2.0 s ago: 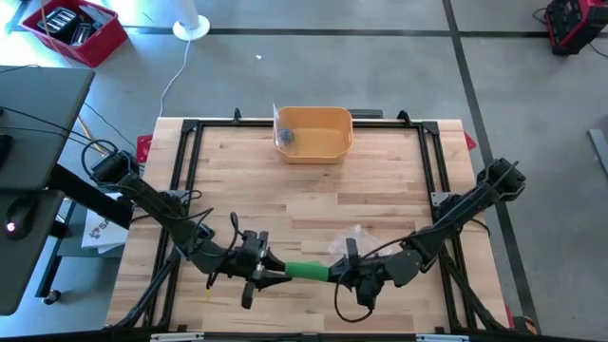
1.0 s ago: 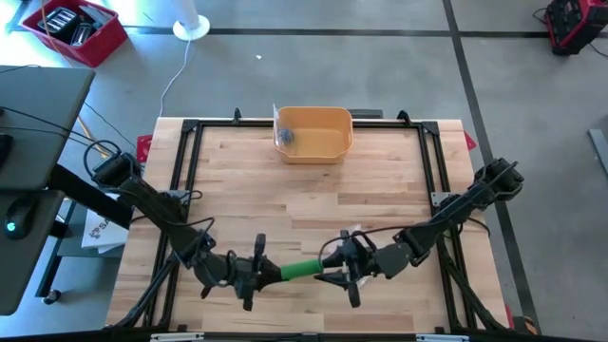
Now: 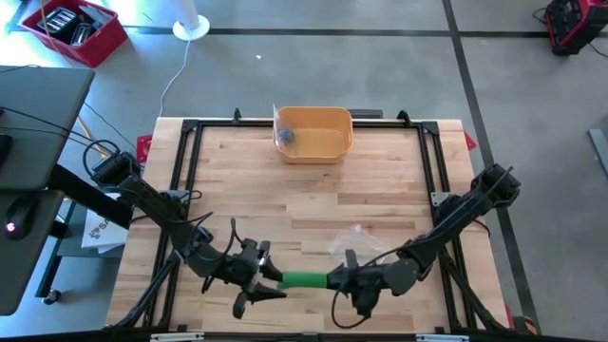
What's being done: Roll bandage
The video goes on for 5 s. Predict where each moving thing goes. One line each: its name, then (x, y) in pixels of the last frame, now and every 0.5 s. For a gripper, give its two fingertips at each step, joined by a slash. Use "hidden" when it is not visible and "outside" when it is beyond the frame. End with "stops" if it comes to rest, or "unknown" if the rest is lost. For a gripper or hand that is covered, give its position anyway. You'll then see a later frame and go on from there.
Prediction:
green bandage: (304, 280) (304, 278) (300, 278) (292, 275) (293, 270) (296, 269) (298, 268) (296, 272) (300, 276) (297, 274) (294, 272)
robot's left gripper: (293, 280)/(290, 292) (295, 273)/(294, 279) (290, 279)/(290, 280) (283, 280)/(283, 281) (283, 274)/(283, 281) (289, 273)/(288, 279) (286, 274)/(286, 274) (286, 275)/(286, 277) (289, 280)/(287, 288) (291, 270)/(291, 271) (280, 281)/(280, 282)
robot's right gripper: (316, 285)/(316, 284) (315, 284)/(315, 283) (314, 295)/(313, 285) (303, 280)/(303, 271) (305, 271)/(305, 271) (310, 275)/(310, 274) (310, 274)/(309, 267) (307, 270)/(307, 269) (312, 279)/(311, 279) (311, 278)/(311, 276) (304, 276)/(304, 271)

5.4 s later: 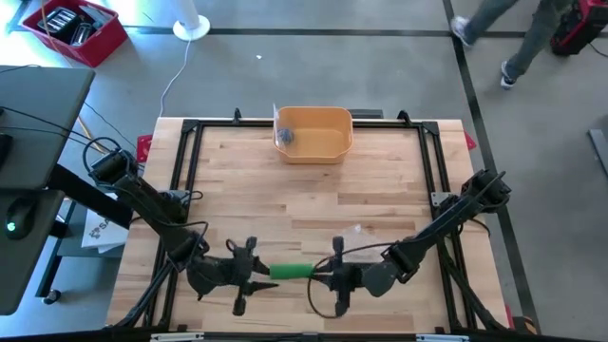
green bandage: (292, 271) (289, 275) (286, 279) (285, 283) (287, 286) (287, 286) (285, 284) (288, 283) (291, 282) (294, 280) (295, 277)
robot's left gripper: (280, 279)/(279, 287) (280, 274)/(280, 281) (276, 288)/(275, 288) (272, 295)/(271, 298) (268, 289)/(265, 296) (273, 284)/(272, 288) (272, 291)/(272, 291) (274, 293)/(274, 294) (279, 287)/(277, 297) (283, 282)/(281, 293) (283, 285)/(283, 286)
robot's right gripper: (305, 271)/(305, 271) (303, 284)/(303, 284) (301, 291)/(301, 285) (297, 280)/(297, 279) (302, 290)/(302, 290) (302, 291)/(302, 290) (298, 290)/(298, 281) (293, 276)/(293, 275) (305, 294)/(305, 293) (306, 296)/(306, 295) (310, 298)/(310, 289)

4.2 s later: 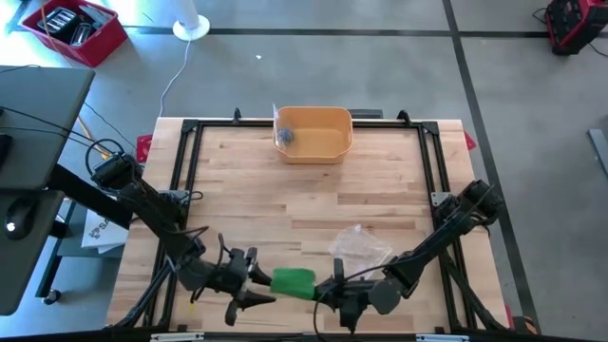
green bandage: (293, 282) (294, 279) (292, 280) (287, 286) (288, 289) (288, 290) (287, 305) stops
robot's left gripper: (281, 285)/(277, 299) (284, 283)/(283, 288) (278, 287)/(278, 288) (277, 292)/(277, 292) (277, 292)/(276, 293) (277, 293)/(276, 293) (272, 312)/(272, 313) stops
robot's right gripper: (306, 296)/(306, 295) (307, 299)/(306, 295) (322, 296)/(322, 286) (316, 286)/(315, 277) (310, 292)/(308, 282) (306, 286)/(305, 285) (314, 251)/(314, 251) (312, 299)/(312, 291) (302, 314)/(300, 304) (303, 308)/(301, 300) (303, 305)/(302, 302)

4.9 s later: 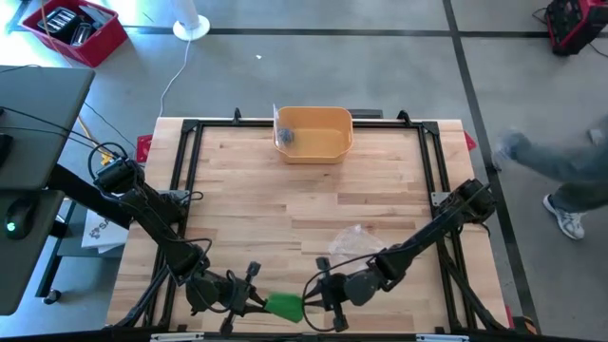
green bandage: (286, 307) (287, 304) (288, 302) (289, 299) (290, 296) (293, 292) (298, 287) (295, 289) (293, 289) (292, 286) (291, 283)
robot's left gripper: (273, 311)/(272, 311) (273, 311)/(272, 311) (273, 310)/(273, 310) (273, 309)/(273, 310) (274, 311)/(274, 312) (280, 299)/(280, 299) (287, 292)/(287, 293) (280, 296)/(280, 297) (279, 297)/(279, 298) (275, 303)/(275, 304) (271, 291)/(271, 292)
robot's right gripper: (302, 303)/(301, 299) (304, 311)/(301, 304) (302, 305)/(302, 304) (306, 279)/(306, 279) (310, 255)/(310, 255) (314, 268)/(315, 265) (313, 295)/(314, 283) (297, 291)/(300, 277) (293, 296)/(296, 282) (297, 281)/(297, 280) (292, 293)/(293, 293)

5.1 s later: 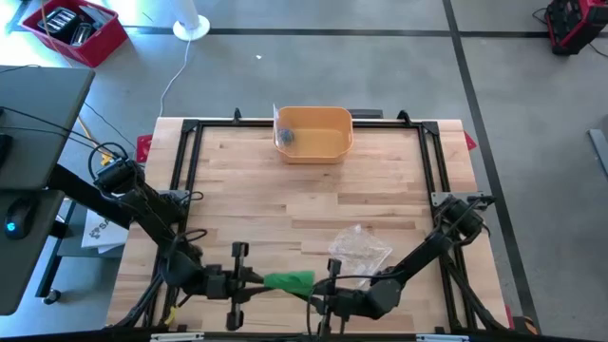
green bandage: (291, 282) (292, 292) (293, 301) (288, 311) (274, 321) (273, 313) (281, 292) (289, 272) stops
robot's left gripper: (275, 287)/(275, 288) (268, 324)/(268, 324) (275, 321)/(274, 321) (269, 329)/(268, 330) outside (254, 321)/(254, 322) (277, 292)/(276, 293) (279, 274)/(279, 274) (275, 263)/(275, 263) (276, 271)/(276, 271) (274, 268)/(273, 271)
robot's right gripper: (294, 294)/(294, 294) (304, 271)/(304, 271) (308, 273)/(308, 273) (303, 272)/(303, 272) (294, 281)/(294, 281) (292, 320)/(292, 320) (287, 309)/(287, 307) (288, 294)/(291, 281) (295, 283)/(296, 271) (286, 268)/(285, 258) (288, 272)/(287, 269)

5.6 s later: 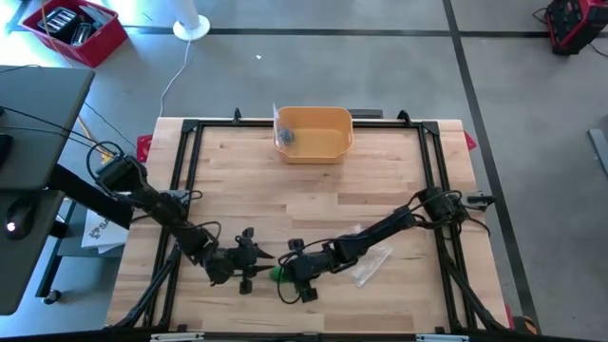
clear plastic bag: (360, 254) (360, 254) (360, 254) (360, 253) (357, 250) (349, 244) (335, 242) (320, 240) (311, 237) (313, 232) (314, 228)
robot's left gripper: (273, 258)/(273, 265) (278, 279)/(277, 285) (276, 279)/(275, 285) (276, 276)/(274, 282) (276, 272)/(275, 279) (278, 273)/(276, 280) (295, 259)/(294, 268) (301, 243)/(301, 254) (298, 240)/(299, 246) (299, 243)/(299, 247) (299, 248)/(299, 249)
robot's right gripper: (285, 277)/(285, 277) (286, 283)/(286, 283) (329, 277)/(329, 277) (380, 274)/(377, 263) (380, 262)/(376, 253) (371, 255)/(371, 254) (335, 254)/(335, 254) (318, 247)/(318, 247) (317, 248)/(317, 248) (315, 249)/(315, 249) (314, 254)/(314, 254)

